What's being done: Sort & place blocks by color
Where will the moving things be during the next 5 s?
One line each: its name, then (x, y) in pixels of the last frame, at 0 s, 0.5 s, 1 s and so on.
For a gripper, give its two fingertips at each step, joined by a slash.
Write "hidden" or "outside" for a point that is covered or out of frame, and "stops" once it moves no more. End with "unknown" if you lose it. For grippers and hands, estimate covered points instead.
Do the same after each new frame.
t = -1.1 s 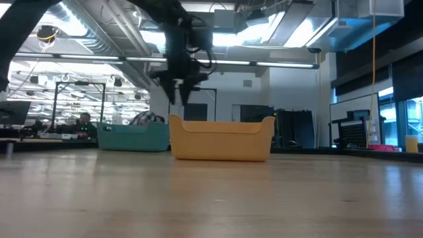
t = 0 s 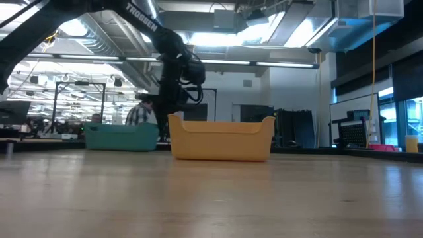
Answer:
robot's left gripper: (162, 129)/(162, 129) (158, 119)/(158, 119) (171, 41)/(171, 41) outside outside (78, 0)/(78, 0) outside outside (99, 4)/(99, 4) (104, 41)/(104, 41) (103, 52)/(103, 52)
robot's right gripper: outside outside outside outside outside outside outside outside outside (347, 42)/(347, 42) (345, 50)/(345, 50)

